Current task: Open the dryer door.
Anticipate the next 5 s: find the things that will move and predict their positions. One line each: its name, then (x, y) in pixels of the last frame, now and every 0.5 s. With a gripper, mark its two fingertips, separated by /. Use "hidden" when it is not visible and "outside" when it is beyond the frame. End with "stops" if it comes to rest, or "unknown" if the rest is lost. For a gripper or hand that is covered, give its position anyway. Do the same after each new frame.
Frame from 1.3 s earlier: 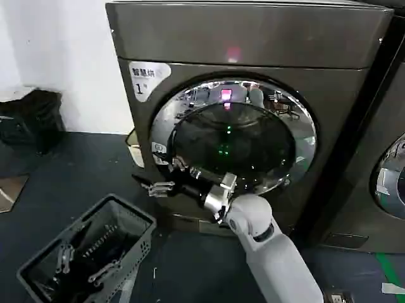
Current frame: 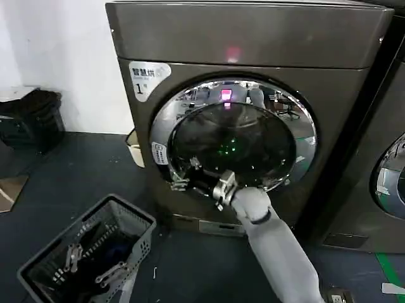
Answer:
round chrome-rimmed dryer door: (233, 138) (232, 140) (231, 142) (230, 146) (231, 157) (232, 168) (234, 179) (237, 185) (241, 190) (246, 194) (261, 204)
robot's left gripper: (109, 232)/(140, 244) (109, 231)/(140, 244) (108, 230)/(138, 242) (101, 219)/(130, 231) (79, 201)/(108, 211) (92, 180)/(115, 190) (108, 159)/(127, 171) (147, 167)/(160, 183) (172, 170)/(184, 188) (199, 182)/(210, 205) (223, 198)/(232, 223)
robot's right gripper: (160, 174)/(175, 156) (154, 174)/(168, 157) (150, 183)/(163, 164) (153, 201)/(163, 180) (158, 231)/(166, 205) (173, 265)/(176, 232) (190, 294)/(187, 256) (213, 292)/(211, 255) (256, 238)/(264, 206) (382, 163)/outside outside

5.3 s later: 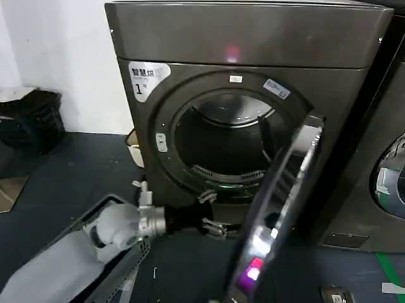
round chrome-rimmed dryer door: (275, 213) (309, 220) (341, 224) (366, 221) (379, 216) (383, 213) stops
robot's left gripper: (236, 205)/(246, 232) (266, 209)/(277, 237) (292, 204)/(304, 233) (316, 192)/(330, 220) (331, 192)/(348, 220) (339, 194)/(357, 223) (339, 193)/(357, 222) (312, 173)/(331, 202) (267, 181)/(284, 207) (209, 191)/(221, 214) (149, 213)/(154, 238)

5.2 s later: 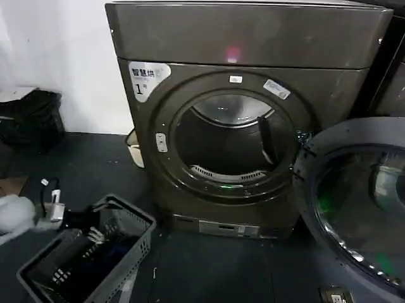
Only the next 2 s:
robot's left gripper: (132, 220)/(132, 245) (116, 208)/(109, 231) (116, 196)/(105, 218) (112, 206)/(98, 228) (110, 211)/(96, 233)

